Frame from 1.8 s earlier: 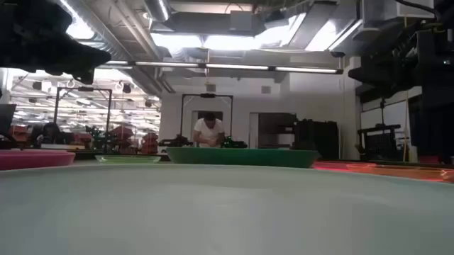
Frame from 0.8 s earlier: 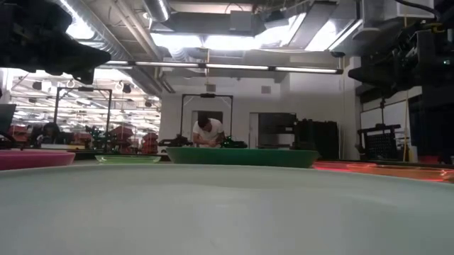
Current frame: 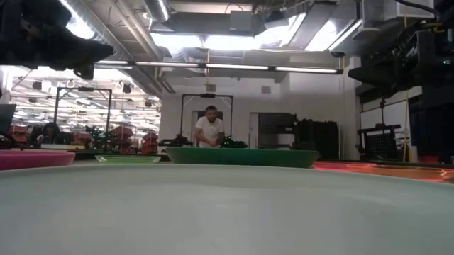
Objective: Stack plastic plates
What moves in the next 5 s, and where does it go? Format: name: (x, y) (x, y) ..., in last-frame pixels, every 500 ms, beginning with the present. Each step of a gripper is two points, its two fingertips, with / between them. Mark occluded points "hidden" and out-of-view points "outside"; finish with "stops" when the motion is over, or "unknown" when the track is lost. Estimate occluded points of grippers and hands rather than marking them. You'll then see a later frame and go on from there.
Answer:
robot's left gripper: (111, 48)/(111, 48) (111, 23)/(111, 23) (131, 46)/(131, 46) (152, 52)/(152, 52) (189, 62)/(189, 62) (208, 55)/(208, 55) (195, 95)/(202, 91) (193, 132)/(200, 129) (186, 154)/(194, 153) (189, 156)/(194, 156) (192, 153)/(193, 153)

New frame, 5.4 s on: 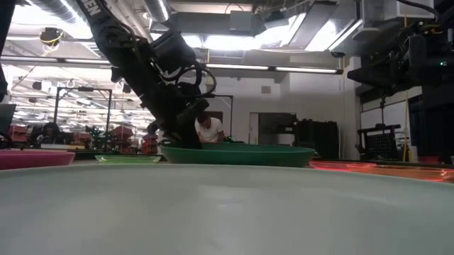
dark green plate: (238, 154) (238, 120) (227, 61) (216, 51) (227, 129) (227, 167) stops
robot's left gripper: (198, 147)/(199, 147) (206, 110)/(206, 110) (211, 75)/(211, 75) (209, 97)/(210, 96) (205, 135)/(205, 133) (207, 118)/(208, 109) (214, 58)/(214, 51) (215, 4)/outside outside (204, 38)/(202, 22) (207, 45)/(207, 31)
robot's right gripper: (346, 75)/(346, 75) (346, 75)/(346, 75) (346, 75)/(346, 75) (348, 72)/(348, 72) (364, 58)/(364, 58) (375, 50)/(375, 50) (360, 61)/(360, 61) (354, 72)/(354, 73) outside/(447, 120) outside outside

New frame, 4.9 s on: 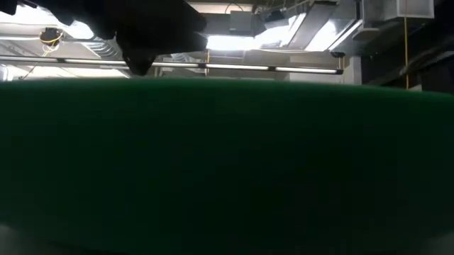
tan plate: hidden hidden hidden (441, 44) (425, 34) (385, 34) (350, 41) (301, 49) (235, 61) (195, 67) hidden
robot's left gripper: (206, 43)/(205, 28) (208, 47)/(209, 34) (207, 46)/(208, 33) (207, 46)/(208, 34) (202, 29)/(201, 15) (206, 16)/outside (206, 13)/outside (206, 3)/outside outside stops
robot's right gripper: outside outside outside outside (441, 55)/(441, 56) (363, 91)/(363, 91) (307, 100)/(307, 100) (270, 85)/(270, 85) (267, 118)/(267, 118) (256, 137)/(256, 137) (263, 114)/(264, 121)

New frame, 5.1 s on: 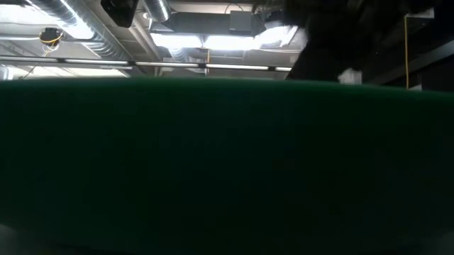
opaque pink plate: hidden hidden hidden hidden hidden hidden hidden (23, 65) (53, 26) (103, 26) (183, 42)
robot's left gripper: outside (188, 9)/outside (89, 89)/(79, 78) outside outside outside outside outside (48, 59)/(47, 58) (124, 52)/(124, 51) (184, 97)/(184, 96)
robot's right gripper: (281, 89)/(280, 97) (411, 49)/(393, 59) (412, 57)/(397, 65) (406, 56)/(393, 64) (403, 56)/(390, 63) (398, 55)/(386, 62) (398, 55)/(386, 62) stops

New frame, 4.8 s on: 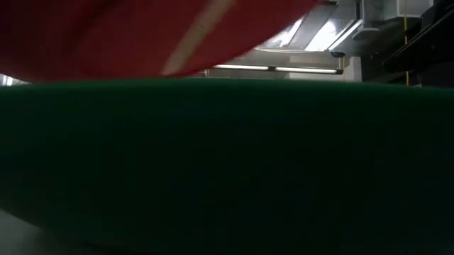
dark green plate: (234, 166) (233, 164) (228, 160) stops
opaque pink plate: (138, 32) (273, 63) hidden hidden hidden hidden hidden hidden hidden hidden hidden
translucent orange plate: hidden hidden hidden hidden hidden hidden hidden hidden hidden (309, 75) (256, 58)
robot's left gripper: (174, 78)/(174, 77) (196, 116)/(196, 115) (190, 117)/(191, 110) (192, 24)/(188, 13) (156, 5)/outside (163, 7)/outside (155, 2)/outside (161, 5)/outside (163, 7)/outside stops
robot's right gripper: (395, 56)/(384, 63) (395, 56)/(384, 63) (396, 58)/(385, 65) (379, 113)/(374, 111) (384, 148)/(381, 142) (377, 170)/(376, 163) (377, 170)/(376, 169) (368, 154)/(368, 154) (362, 118)/(362, 118) (370, 69)/(370, 69) (372, 83)/(372, 83)

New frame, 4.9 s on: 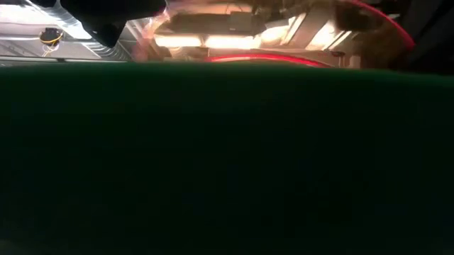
translucent orange plate: (273, 50) (209, 81) (193, 80) (177, 79) stops
robot's left gripper: (164, 7)/outside (164, 7)/outside (164, 5)/outside (170, 10)/outside (171, 14)/outside (171, 15)/(165, 0) (174, 17)/(168, 4) (173, 17)/(166, 2) (173, 17)/(166, 2) (173, 17)/(166, 2) outside
robot's right gripper: (380, 68)/(380, 68) (350, 115)/(349, 115) (363, 52)/(323, 64) (396, 58)/(375, 63) (362, 118)/(359, 118) (339, 134)/(339, 131) (330, 155)/(332, 151) (326, 164)/(327, 162) (326, 163)/(326, 162) (304, 134)/(304, 134) (312, 80)/(312, 80)

